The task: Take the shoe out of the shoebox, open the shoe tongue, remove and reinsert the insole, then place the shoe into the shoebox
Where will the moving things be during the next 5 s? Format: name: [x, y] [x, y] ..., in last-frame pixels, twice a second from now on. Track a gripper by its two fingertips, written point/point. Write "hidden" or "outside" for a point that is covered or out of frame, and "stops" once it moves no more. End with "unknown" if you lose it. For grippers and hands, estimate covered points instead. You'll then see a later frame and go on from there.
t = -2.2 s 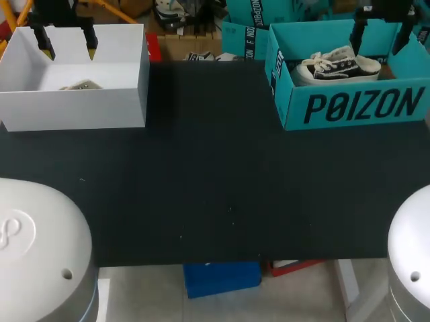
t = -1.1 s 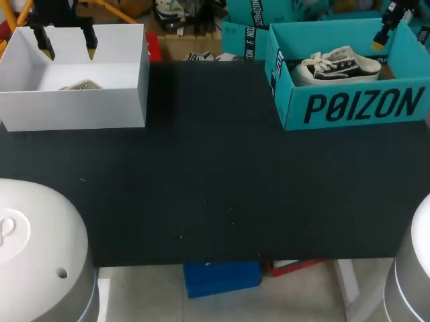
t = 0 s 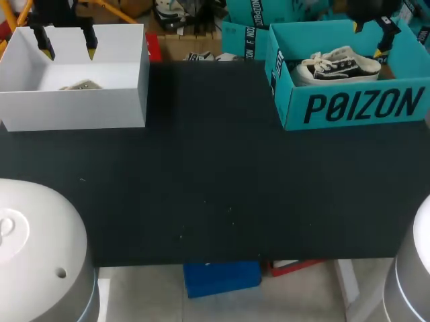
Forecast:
black and white canvas shoe: [337, 69] [337, 69] [337, 69] [337, 69] [337, 69] [337, 69] [338, 70] [339, 66] [346, 51] [353, 30] [344, 16]
white insole: [339, 72] [339, 72] [339, 72] [339, 72] [339, 72] [339, 72] [340, 73] [341, 69] [348, 53] [355, 33] [346, 19]
robot's right gripper: [375, 53]/[358, 32] [359, 53]/[345, 33] [352, 64]/[342, 44] [352, 79]/[343, 59] [350, 88]/[341, 69] [347, 90]/[339, 75] [341, 83]/[340, 81] [341, 76]/[340, 76] [350, 54]/[350, 54] [357, 33]/[357, 33] [352, 17]/[352, 17]

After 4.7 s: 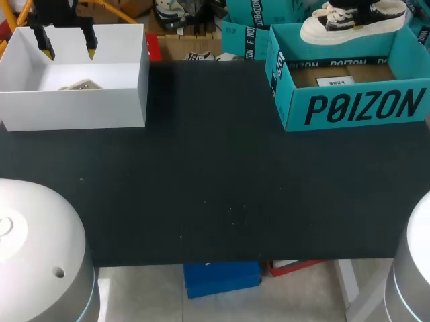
black and white canvas shoe: [353, 21] [339, 13] [273, 37] [243, 82] [224, 118] [223, 138] [221, 151] [219, 153] stops
white insole: [355, 23] [341, 16] [275, 40] [245, 85] [226, 120] [225, 141] [223, 154] [222, 155] stops
robot's right gripper: [355, 25]/[355, 24] [339, 19]/[339, 18] [271, 50]/[270, 49] [232, 100]/[232, 100] [220, 142]/[220, 142] [225, 159]/[225, 159] [223, 163]/[223, 162] [220, 168]/[220, 162] [230, 165]/[228, 136] [240, 139]/[234, 107] [253, 134]/[244, 100]

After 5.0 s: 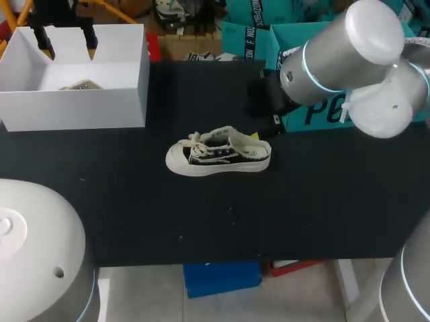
robot's left gripper: [55, 56]/[90, 55] [55, 56]/[90, 55] [55, 56]/[90, 55] [55, 56]/[90, 55] [55, 56]/[90, 55] [55, 56]/[90, 55] [55, 56]/[90, 55] [55, 56]/[90, 55] [55, 56]/[90, 55] [59, 61]/[95, 61] [124, 89]/[162, 96]
robot's right gripper: [253, 134]/[244, 100] [255, 136]/[247, 102] [252, 153]/[252, 120] [260, 166]/[263, 136] [257, 165]/[260, 137] [257, 164]/[260, 138] [254, 167]/[256, 142] [250, 171]/[252, 147] stops

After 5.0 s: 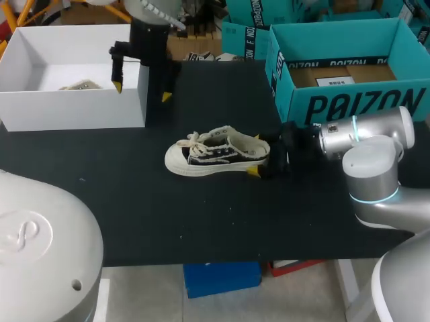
robot's left gripper: [124, 89]/[162, 96] [175, 108]/[209, 116] [203, 122]/[233, 131] [209, 136]/[235, 149] [209, 141]/[223, 148] [217, 138]/[217, 139] [213, 130]/[213, 130] [193, 126]/[193, 126] [181, 133]/[182, 133] [163, 137]/[180, 139] [150, 137]/[183, 138]

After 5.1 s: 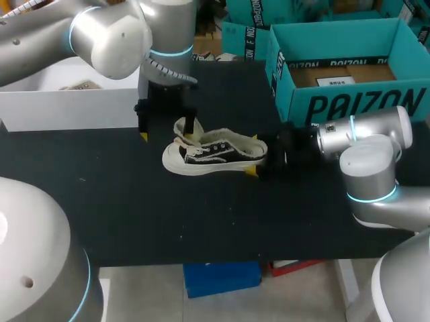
robot's left gripper: [150, 135]/[183, 136] [159, 106]/[192, 113] [177, 86]/[205, 100] [191, 96]/[204, 117] [210, 106]/[208, 118] [210, 110]/[210, 110] [213, 118]/[213, 118] [221, 135]/[221, 135] [222, 148]/[222, 148] [221, 156]/[221, 156] [221, 162]/[221, 162]

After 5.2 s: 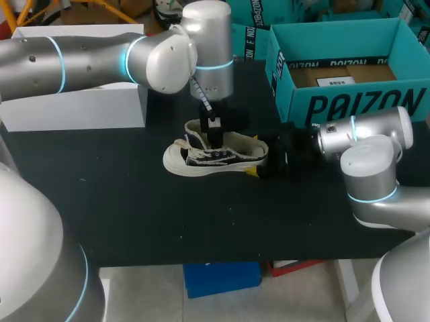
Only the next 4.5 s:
robot's left gripper: [221, 163]/[221, 163] [221, 160]/[221, 163] [219, 160]/[220, 163] [216, 162]/[216, 163] [214, 154]/[214, 161] [212, 153]/[212, 157] [210, 155]/[210, 155] [210, 153]/[210, 153] [210, 152]/[210, 152] [215, 147]/[215, 147]

